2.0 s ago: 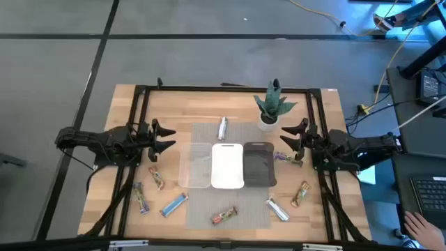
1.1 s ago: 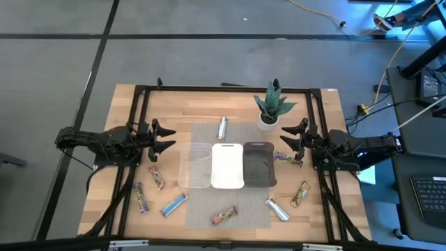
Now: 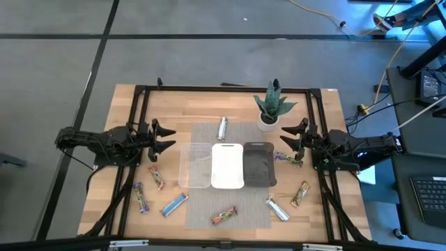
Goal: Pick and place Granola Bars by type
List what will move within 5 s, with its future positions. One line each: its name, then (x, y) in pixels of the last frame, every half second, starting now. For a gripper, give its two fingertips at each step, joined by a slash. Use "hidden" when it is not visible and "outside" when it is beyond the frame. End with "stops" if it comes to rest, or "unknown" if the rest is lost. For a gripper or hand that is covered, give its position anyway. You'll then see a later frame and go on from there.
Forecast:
robot's left gripper: (176, 133)/(176, 142) (176, 133)/(176, 142) (176, 133)/(176, 142) (174, 125)/(176, 133) (172, 121)/(174, 128) stops
robot's right gripper: (280, 136)/(282, 129) (280, 136)/(282, 129) (282, 131)/(284, 125) (289, 123)/(291, 116) (289, 144)/(293, 137) (285, 159)/(289, 152) (287, 164)/(291, 157) (288, 164)/(291, 158) (289, 163)/(291, 159) (291, 162)/(293, 158) (285, 156)/(288, 153)

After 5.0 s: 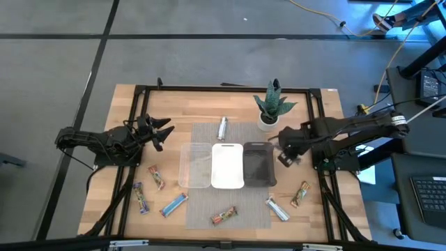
purple and green granola bar: (286, 153) (266, 156) (260, 165) (259, 170) stops
robot's left gripper: (171, 120)/(174, 127) (172, 120)/(175, 127) (172, 120)/(175, 127) (172, 120)/(175, 127) (172, 120)/(175, 127) (171, 121)/(173, 129) (174, 126)/(177, 135) (156, 143)/(163, 150) (148, 163)/(159, 163) (146, 174)/(157, 174) (150, 176)/(160, 175)
robot's right gripper: (285, 156)/(288, 153) (262, 159)/(266, 156) (260, 166)/(264, 164) (257, 171)/(261, 169) (257, 171)/(261, 169) (256, 170)/(262, 166) (270, 147)/(276, 142) stops

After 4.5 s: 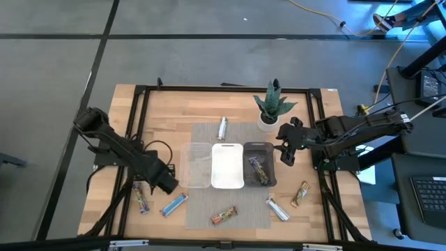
red and green granola bar: hidden hidden hidden hidden hidden hidden (194, 147) (198, 157) hidden (201, 167) (201, 167)
robot's left gripper: (146, 174)/(157, 174) (150, 176)/(160, 175) (153, 178)/(163, 177) (159, 176)/(166, 177) (158, 176)/(162, 176) (166, 160)/(170, 160) (192, 150)/(195, 152) (200, 162)/(204, 164) (199, 166)/(203, 168) (198, 167)/(204, 170) (198, 152)/(203, 158)

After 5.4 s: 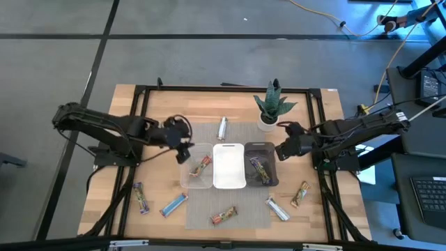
robot's left gripper: (191, 136)/(194, 143) (191, 132)/(192, 138) (191, 126)/(192, 133) stops
robot's right gripper: (279, 150)/(286, 148) (292, 178)/(301, 178) (301, 191)/(310, 191) (301, 189)/(312, 189) (294, 194)/(308, 194) (292, 192)/(304, 193) (293, 191)/(303, 191) (291, 192)/(301, 191) (287, 193)/(295, 193) (290, 193)/(296, 193) (295, 196)/(301, 195)

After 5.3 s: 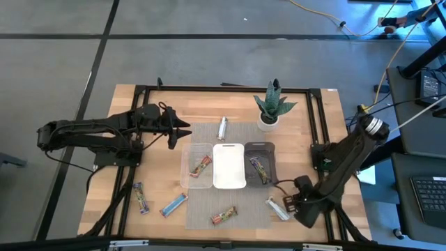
orange and green granola bar: hidden (252, 158) (240, 153) (228, 158) (226, 166) (226, 168) (226, 169) stops
robot's left gripper: (191, 126)/(192, 132) (191, 126)/(192, 132) (191, 126)/(192, 132) (191, 126)/(192, 132) (191, 126)/(192, 132) (191, 127)/(192, 133) (173, 141)/(176, 146) (174, 149)/(176, 154) (182, 149)/(184, 155) (178, 153)/(182, 157) (177, 173)/(181, 178)
robot's right gripper: (297, 203)/(302, 202) (263, 171)/(266, 170) (236, 157)/(239, 154) (227, 164)/(229, 160) (224, 169)/(226, 165) (226, 171)/(230, 165) (235, 163)/(241, 155) (254, 167)/(261, 159) (256, 170)/(263, 162) (266, 163)/(271, 153) (278, 163)/(282, 154)

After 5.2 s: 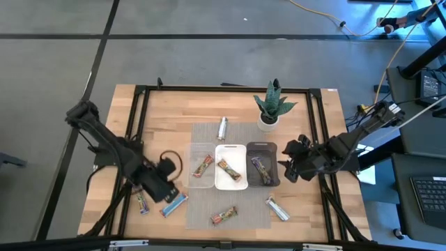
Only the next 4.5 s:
blue granola bar: (174, 205) (174, 205) hidden hidden hidden hidden hidden hidden hidden (192, 185)
robot's left gripper: (169, 183)/(174, 189) (175, 197)/(181, 202) (176, 203)/(183, 210) (177, 202)/(185, 210) (172, 201)/(183, 210) (171, 202)/(182, 210) (174, 205)/(182, 211) (176, 206)/(181, 210) (173, 209)/(177, 213) (191, 188)/(195, 191)

